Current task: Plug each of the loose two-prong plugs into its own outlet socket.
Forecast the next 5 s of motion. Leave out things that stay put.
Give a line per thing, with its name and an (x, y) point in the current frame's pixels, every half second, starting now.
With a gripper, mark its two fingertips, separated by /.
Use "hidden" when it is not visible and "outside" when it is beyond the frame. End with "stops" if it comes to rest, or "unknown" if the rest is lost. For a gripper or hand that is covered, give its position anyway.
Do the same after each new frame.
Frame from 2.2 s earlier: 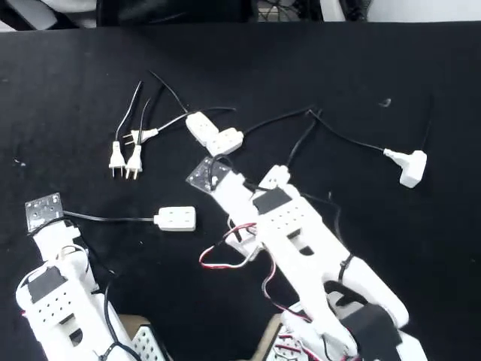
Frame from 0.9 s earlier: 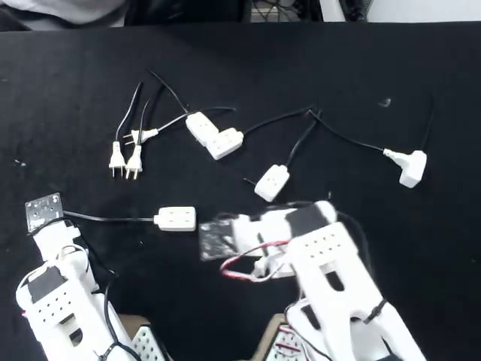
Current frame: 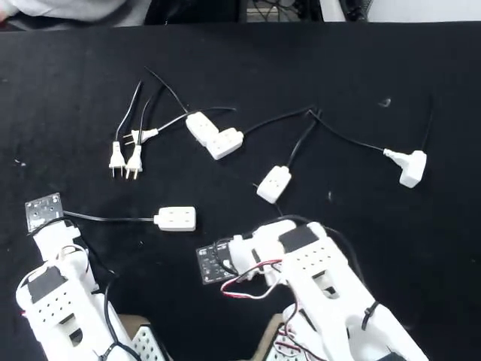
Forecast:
white two-prong plug with black cord: (245, 270) (229, 249) (227, 247) (226, 249) (225, 251) (222, 250) (223, 253) (224, 251) stops
right gripper: (247, 275)/(246, 264) (229, 254)/(232, 243) (227, 252)/(232, 241) (226, 254)/(230, 243) (225, 256)/(229, 245) (224, 256)/(227, 245) (225, 258)/(228, 247) (224, 258)/(228, 245) (224, 254)/(228, 239) (226, 252)/(229, 238) (228, 256)/(229, 242)

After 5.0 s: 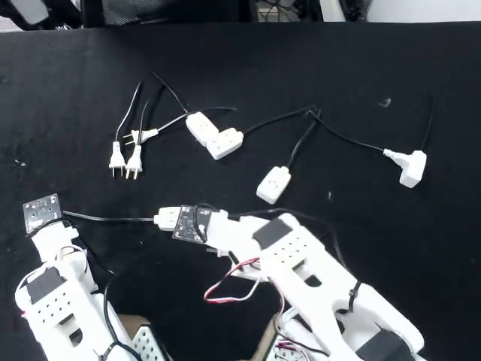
white two-prong plug with black cord: (225, 249) (225, 249) (223, 237) (214, 209) (209, 196) (208, 203) (213, 223) (217, 243) (221, 257) (224, 260) (225, 261)
left gripper: (73, 255)/(80, 253) (73, 255)/(80, 253) (73, 247)/(80, 246) (105, 202)/(112, 201) (148, 173)/(156, 173) (173, 170)/(180, 171) (148, 171)/(155, 170) (123, 172)/(129, 170) (108, 173)/(114, 170) stops
right gripper: (228, 256)/(229, 242) (228, 256)/(229, 242) (224, 244)/(227, 231) (213, 215)/(219, 205) (206, 202)/(214, 192) (206, 209)/(213, 199) (212, 229)/(217, 218) (218, 249)/(221, 238) (223, 263)/(224, 251) (226, 266)/(227, 254) (227, 267)/(228, 255)

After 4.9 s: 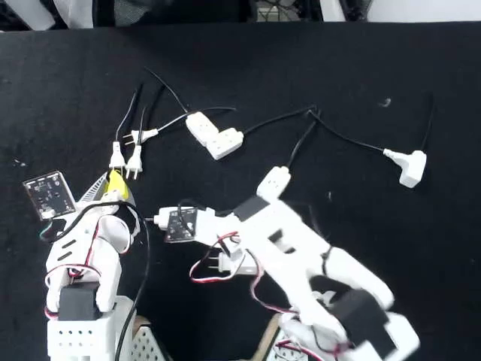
white two-prong plug with black cord: (226, 262) (221, 253) (222, 256) (221, 256) (221, 258) (222, 254) (224, 244) (225, 240) stops
right gripper: (228, 269)/(229, 256) (223, 259)/(225, 247) (225, 262)/(226, 250) (224, 262)/(225, 250) (224, 266)/(225, 252) (225, 262)/(226, 248) (227, 255)/(228, 238) (229, 252)/(229, 233) (233, 252)/(231, 233) (230, 254)/(231, 234) (230, 255)/(231, 234)

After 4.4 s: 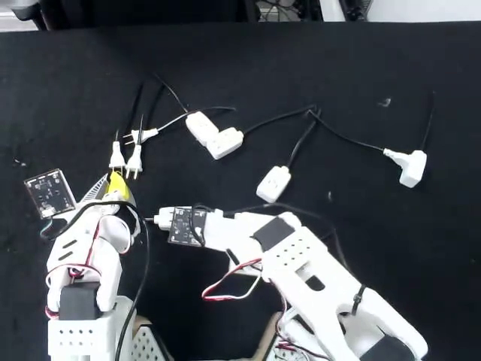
white two-prong plug with black cord: (226, 240) (226, 240) (226, 241) (226, 240) (226, 240) (226, 240) (226, 239) (226, 238) (225, 238) (223, 233) (217, 212)
right gripper: (230, 253)/(231, 234) (230, 255)/(231, 234) (231, 256)/(231, 235) (233, 253)/(232, 234) (231, 254)/(231, 234) (229, 253)/(230, 234) (230, 251)/(230, 233) (230, 249)/(230, 232) (227, 249)/(229, 232) (224, 241)/(227, 227) (217, 218)/(222, 207)

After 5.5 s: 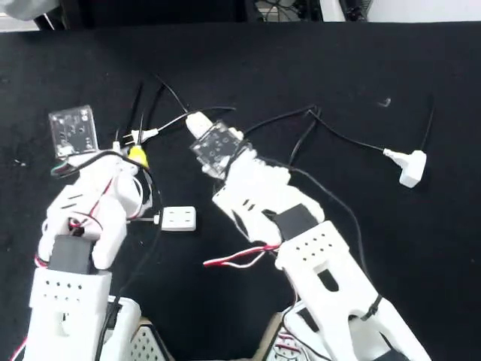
white two-prong plug with black cord: (213, 166) (220, 160) (221, 159) (225, 160) (230, 163) (237, 171) (221, 179) (205, 186) (197, 192) stops
left gripper: (129, 147)/(136, 146) (186, 131)/(193, 132) (193, 133)/(201, 134) (201, 150)/(209, 152) (204, 151)/(212, 153) (205, 150)/(212, 152) (193, 160)/(200, 162) (181, 170)/(187, 172) (186, 173)/(195, 189) (187, 178)/(193, 192) (188, 181)/(195, 197)
right gripper: (211, 172)/(219, 162) (217, 166)/(226, 157) (219, 165)/(227, 156) (222, 166)/(231, 157) (227, 169)/(236, 160) (234, 176)/(243, 168) (218, 184)/(227, 176) (202, 192)/(210, 183) (195, 198)/(202, 188) stops

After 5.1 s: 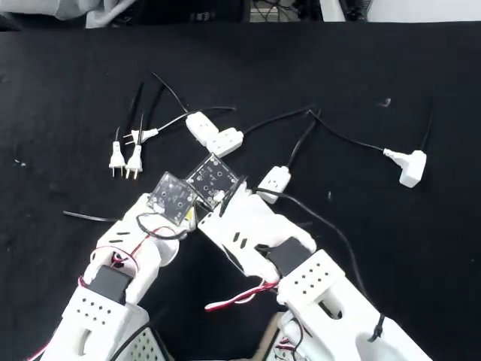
white two-prong plug with black cord: (195, 193) (195, 193) (196, 193) (197, 193) (200, 194) (203, 194) (199, 193) (194, 193) (190, 192) (185, 189) (180, 191)
left gripper: (189, 181)/(195, 198) (171, 176)/(177, 187) (179, 180)/(184, 187) (186, 183)/(191, 189) (188, 183)/(193, 189) (189, 183)/(195, 189) (157, 191)/(163, 195) (124, 199)/(131, 201) (98, 205)/(106, 205) (100, 202)/(108, 202) (104, 202)/(112, 202)
right gripper: (194, 199)/(201, 190) (194, 199)/(201, 190) (195, 199)/(202, 190) (195, 199)/(203, 190) (198, 200)/(205, 190) (201, 200)/(208, 190) (197, 200)/(204, 189) (194, 199)/(199, 188) (190, 198)/(194, 186) (185, 195)/(189, 183) (180, 197)/(185, 186)

